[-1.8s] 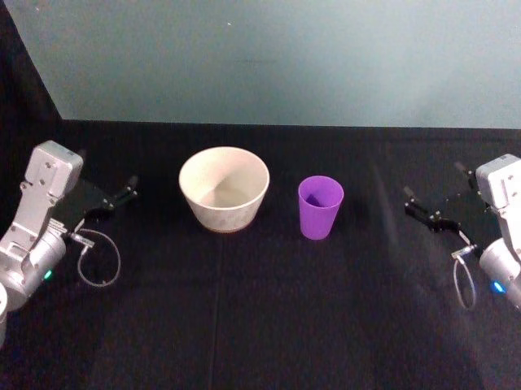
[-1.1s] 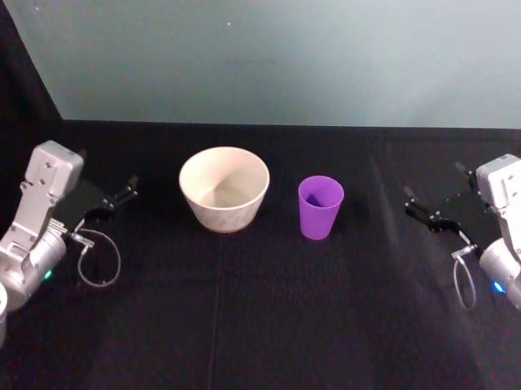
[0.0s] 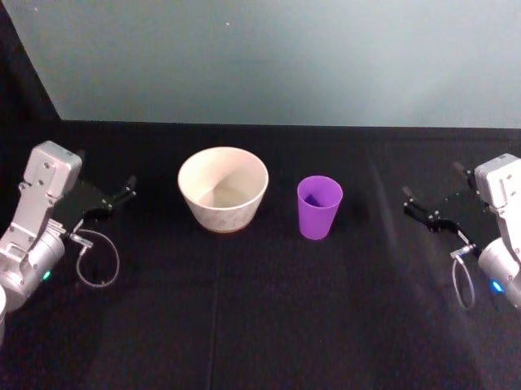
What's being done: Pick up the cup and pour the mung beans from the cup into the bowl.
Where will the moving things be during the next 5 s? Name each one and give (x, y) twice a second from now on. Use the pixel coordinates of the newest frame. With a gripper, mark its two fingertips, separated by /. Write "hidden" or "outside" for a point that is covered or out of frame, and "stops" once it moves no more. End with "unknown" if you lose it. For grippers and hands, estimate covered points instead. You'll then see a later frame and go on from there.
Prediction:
purple cup: (317, 206) (317, 206) (317, 206) (317, 206) (317, 206) (317, 206) (317, 206) (317, 206) (317, 206) (322, 197) (330, 182)
robot's right gripper: (404, 189)/(452, 165) (404, 189)/(452, 165) (404, 192)/(451, 167) (367, 224)/(409, 196) (326, 229)/(367, 200) (306, 219)/(346, 194) (292, 213)/(332, 190) (290, 208)/(330, 185) (288, 208)/(327, 186) (293, 202)/(322, 187) (304, 176)/(335, 159)

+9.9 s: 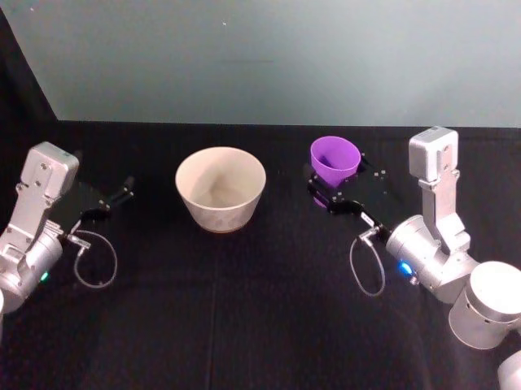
purple cup: (333, 169) (333, 169) (333, 169) (314, 163) (282, 154) (265, 149) (260, 147) (255, 147) (249, 149) stops
mung beans: hidden hidden hidden hidden hidden hidden hidden hidden (234, 167) (231, 175) (228, 184)
robot's right gripper: (308, 166)/(340, 150) (308, 167)/(340, 150) (308, 166)/(340, 150) (279, 166)/(310, 138) (254, 165)/(274, 130) (243, 162)/(251, 126) (242, 160)/(244, 125) (239, 160)/(235, 126) (238, 163)/(230, 131) stops

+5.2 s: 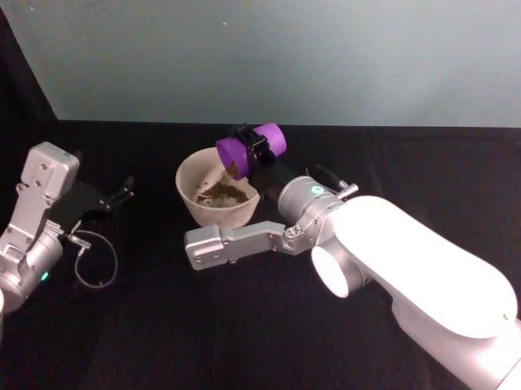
purple cup: (250, 149) (251, 151) (250, 152) (248, 151) (247, 151) (245, 150) (243, 148) (247, 147) (259, 149) (280, 148) (309, 159)
robot's right gripper: (240, 164)/(231, 133) (241, 166)/(231, 135) (240, 166)/(230, 136) (241, 165)/(228, 137) (240, 164)/(225, 137) (240, 164)/(223, 138) (240, 159)/(216, 141) (237, 159)/(218, 137) (240, 162)/(242, 128) (257, 158)/(277, 123) (286, 166)/(316, 139)

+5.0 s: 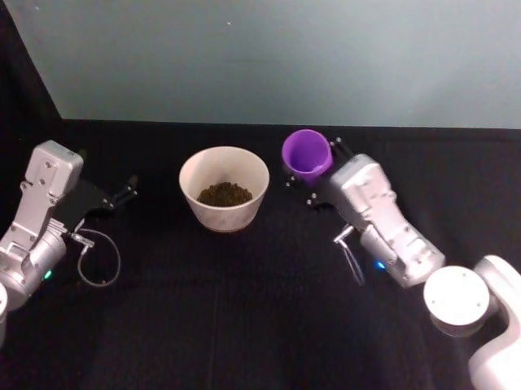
purple cup: (309, 159) (321, 177) (320, 193) (319, 197) (318, 201) (319, 203) stops
robot's right gripper: (286, 166)/(316, 139) (299, 178)/(330, 158) (297, 193)/(326, 175) (294, 197)/(322, 179) (295, 192)/(332, 170) (294, 185)/(335, 160) (303, 167)/(347, 142) (348, 151)/(393, 130) (373, 178)/(417, 162) stops

